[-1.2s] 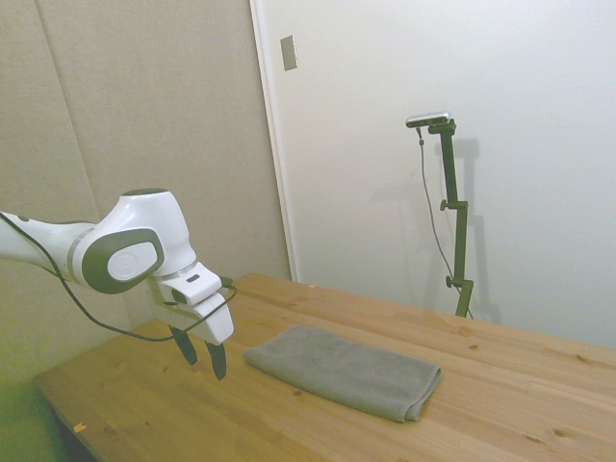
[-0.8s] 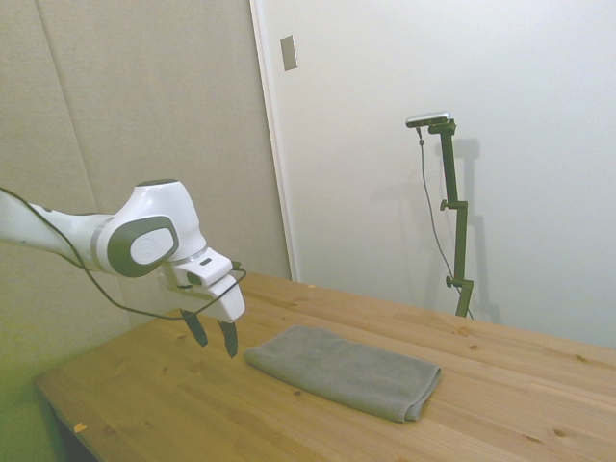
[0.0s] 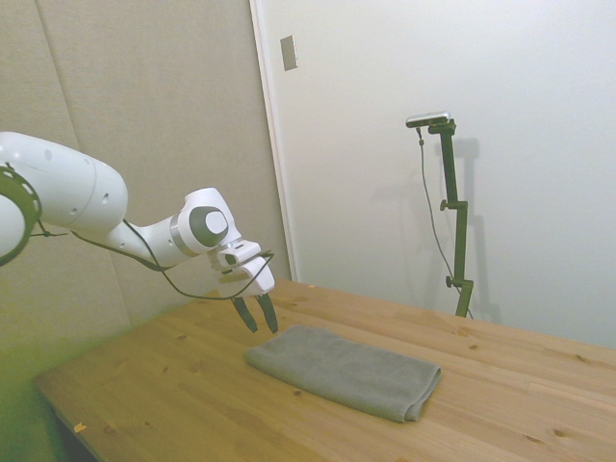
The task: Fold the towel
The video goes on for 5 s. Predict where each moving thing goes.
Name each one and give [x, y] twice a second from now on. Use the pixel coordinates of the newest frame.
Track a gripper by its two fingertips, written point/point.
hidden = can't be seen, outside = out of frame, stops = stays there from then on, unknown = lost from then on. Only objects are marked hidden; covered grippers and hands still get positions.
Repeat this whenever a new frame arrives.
gray towel: [345, 372] [345, 372] [345, 372] [345, 371] [345, 371] [345, 371] [346, 371] [345, 366] [348, 361] [355, 358] [367, 360]
gripper: [276, 329]/[258, 329] [275, 326]/[259, 330] [272, 334]/[256, 339] [285, 337]/[269, 345] [288, 338]/[273, 346] [289, 343]/[277, 348] [285, 348]/[280, 350] [286, 336]/[285, 336] [302, 315]/[302, 315] [330, 310]/[330, 310] [354, 325]/[354, 325]

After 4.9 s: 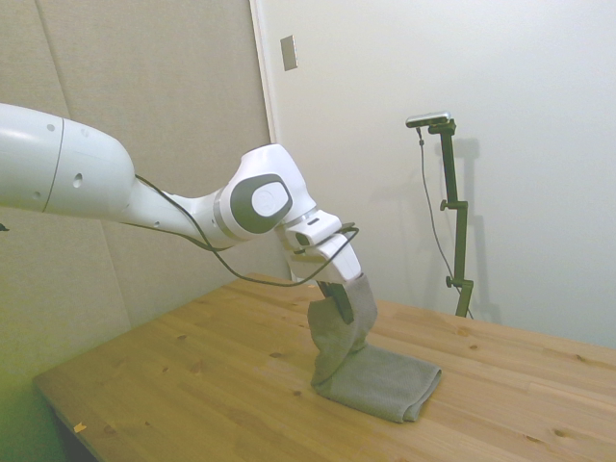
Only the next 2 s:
gray towel: [366, 357] [373, 373] [378, 378] [382, 382] [387, 387]
gripper: [348, 318]/[348, 318] [371, 345]/[371, 344] [392, 376]/[392, 376] [403, 385]/[395, 377] [373, 379]/[351, 361]

